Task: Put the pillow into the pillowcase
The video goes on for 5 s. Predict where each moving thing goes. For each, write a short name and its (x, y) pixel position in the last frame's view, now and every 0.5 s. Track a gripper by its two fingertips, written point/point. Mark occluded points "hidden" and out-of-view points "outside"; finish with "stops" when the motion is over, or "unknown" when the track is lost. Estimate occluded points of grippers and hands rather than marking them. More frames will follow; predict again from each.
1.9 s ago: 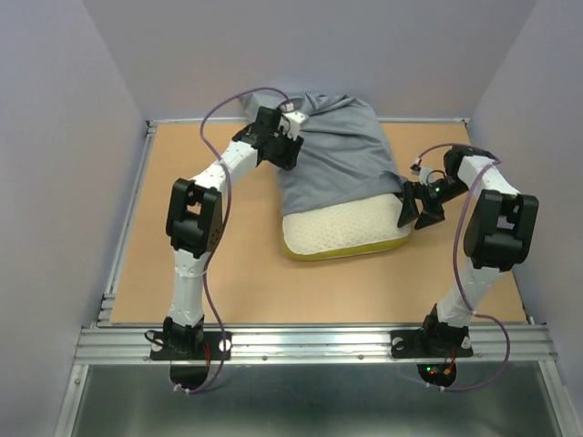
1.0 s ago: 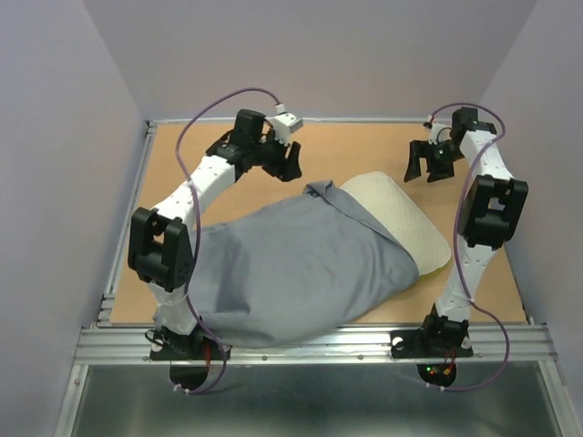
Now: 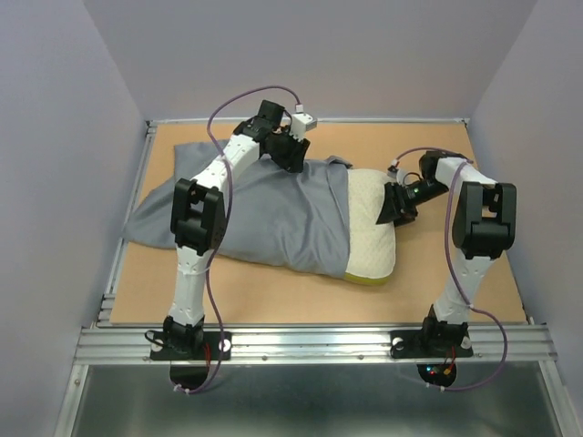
white and yellow pillow: (308, 218) (308, 218) (308, 218) (301, 214) (295, 201) (293, 202) (287, 187) (286, 161) (286, 156) stops
grey pillowcase: (255, 208) (253, 207) (253, 207) (258, 207) (252, 192) (253, 192) (250, 179) (253, 153) stops
robot's left gripper: (295, 164)/(304, 171) (325, 137)/(341, 147) (335, 169)/(340, 172) (381, 178)/(381, 178) (353, 165)/(370, 176) (267, 162)/(291, 181) (276, 230)/(297, 248) (286, 225)/(311, 240) (289, 201)/(310, 206) (305, 203)/(315, 208) (282, 198)/(303, 202)
robot's right gripper: (377, 226)/(386, 228) (385, 196)/(400, 205) (379, 205)/(385, 210) (368, 202)/(370, 204) (363, 186)/(374, 198) (357, 229)/(373, 236) (341, 221)/(341, 222) (335, 179)/(335, 180) (334, 166)/(333, 168) stops

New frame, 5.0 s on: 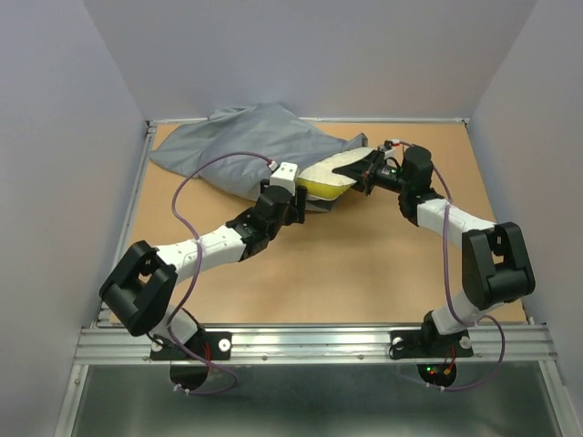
white and yellow pillow: (286, 156) (286, 156) (287, 157) (284, 171) (274, 186) (275, 199) (274, 201) (269, 199) (261, 197) (252, 197) (256, 192)
grey pillowcase: (256, 151) (257, 151) (257, 153) (254, 166) (241, 179) (241, 188) (240, 188) (240, 185) (233, 184) (226, 186) (228, 184)
robot's left gripper: (282, 198)/(303, 202) (287, 194)/(312, 200) (308, 198)/(308, 198) (351, 231)/(351, 231) (331, 256)/(331, 256) (297, 275)/(297, 275) (282, 271)/(282, 271) (273, 268)/(273, 268) (272, 267)/(272, 267) stops
robot's right gripper: (334, 168)/(334, 170) (334, 168)/(334, 170) (335, 170)/(335, 172) (324, 201)/(325, 202) (313, 220)/(320, 226) (357, 227)/(371, 224) (376, 208)/(387, 206) (354, 193)/(363, 188) (337, 192)/(346, 184) (319, 175)/(325, 171) (316, 172)/(316, 172)

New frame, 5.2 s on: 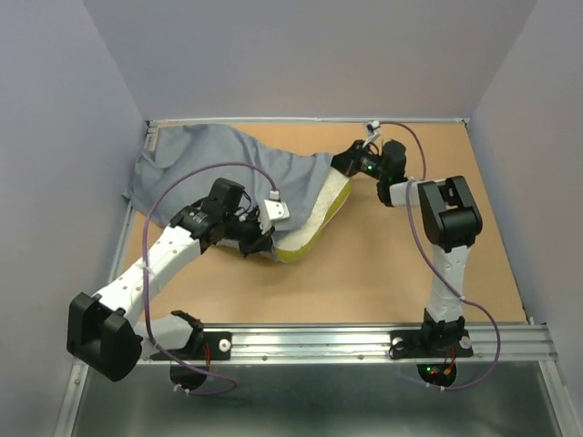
white and yellow pillow: (258, 190) (319, 132) (355, 137) (379, 170) (353, 179) (322, 169) (325, 190) (332, 192) (329, 194) stops
grey pillowcase: (229, 183) (310, 137) (350, 150) (361, 170) (342, 170) (313, 157) (319, 167) (324, 168) (324, 172) stops
robot's left gripper: (272, 248)/(272, 248) (250, 125)/(250, 125) (273, 151)/(273, 151) (293, 192)/(293, 192) (278, 155)/(278, 155) (229, 177)/(229, 177) (198, 173)/(221, 196) (330, 247)/(329, 282) (355, 235)/(358, 257) (352, 259)/(352, 259) (355, 256)/(355, 256)
robot's right gripper: (328, 157)/(328, 157) (403, 78)/(403, 78) (443, 76)/(443, 76) (482, 133)/(482, 133) (460, 111)/(460, 111) (407, 177)/(407, 177) (401, 207)/(401, 207) (394, 210)/(394, 210) (391, 221)/(391, 221) (385, 232)/(401, 228) (392, 229)/(393, 229)

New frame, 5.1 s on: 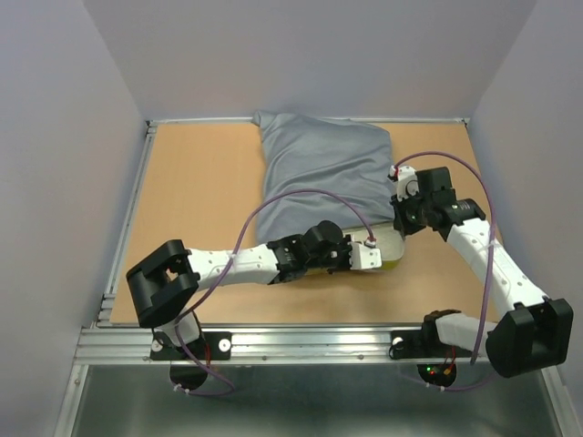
white and yellow pillow: (328, 197) (334, 173) (344, 172) (344, 176) (343, 178) (343, 178) (343, 178) (343, 176) (343, 177) (343, 178) (340, 181)
grey pillowcase: (325, 175) (337, 164) (344, 166) stops
robot's left gripper: (355, 254)/(355, 254) (337, 183)/(337, 183) (338, 208)/(343, 216) (307, 201)/(319, 224) (326, 199)/(335, 218) (321, 186)/(330, 210) (317, 196)/(323, 217) (320, 185)/(327, 208) (361, 195)/(365, 221) (359, 185)/(365, 205) (277, 196)/(283, 206)
robot's right gripper: (395, 226)/(395, 226) (395, 228)/(395, 228) (393, 211)/(393, 211) (385, 224)/(385, 224) stops

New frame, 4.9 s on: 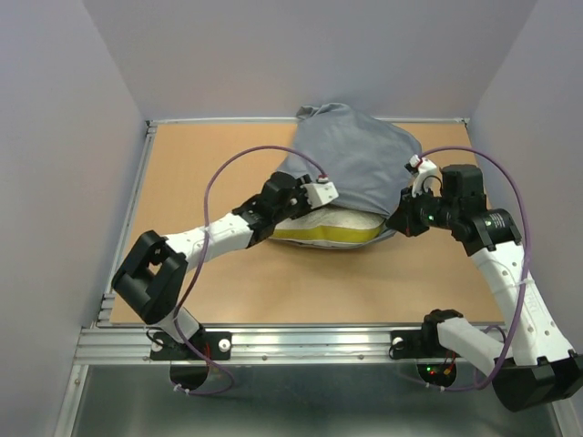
white and yellow pillow: (342, 181) (338, 181) (337, 181) (338, 181) (340, 182) (341, 184) (339, 183) (337, 182) (328, 168) (312, 144) (316, 164)
grey pillowcase: (347, 169) (346, 169) (344, 169) (344, 170) (344, 172) (345, 172) (346, 170) (346, 169) (335, 152) (318, 125) (323, 139)
robot's left gripper: (304, 188)/(310, 200) (248, 216)/(252, 222) (248, 208)/(257, 219) (340, 192)/(347, 220) (369, 196)/(373, 221) (349, 192)/(352, 199) (288, 199)/(291, 204) (259, 206)/(260, 208) (262, 136)/(262, 136) (216, 21)/(216, 21) (212, 15)/(212, 15)
robot's right gripper: (387, 222)/(387, 222) (390, 217)/(390, 217) (387, 218)/(387, 218) (385, 217)/(385, 217) (385, 217)/(385, 217) (385, 217)/(385, 217) (387, 214)/(387, 214) (387, 210)/(387, 210) (401, 161)/(401, 161) (472, 28)/(472, 28) (459, 19)/(459, 19)

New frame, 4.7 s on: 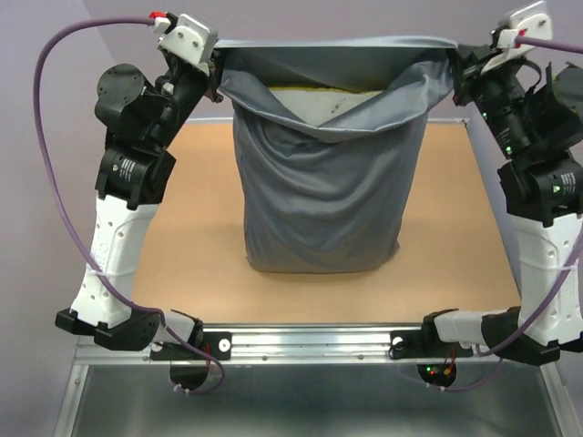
white and yellow pillow: (322, 170) (312, 159) (301, 148) (291, 150) hidden hidden hidden hidden hidden hidden hidden
grey pillowcase: (328, 148) (319, 133) (311, 119) (300, 113) (303, 192) (300, 208) (299, 216) (349, 209) (390, 202) (378, 205) (322, 229)
robot's left gripper: (225, 37)/(225, 37) (198, 7)/(198, 7) outside (126, 9)/(126, 9) (199, 70)/(199, 70) (204, 52)/(237, 57) (213, 141)/(237, 151) (274, 224)/(281, 245) (306, 142)/(323, 161) (262, 142)/(283, 151) (229, 159)/(251, 162)
robot's right gripper: (462, 37)/(462, 37) (439, 16)/(439, 16) outside outside (387, 39)/(388, 39) (361, 68)/(390, 54) (359, 192)/(378, 175) (404, 208)/(428, 197) (434, 213)/(463, 207) (390, 201)/(412, 195) (339, 221)/(354, 203)

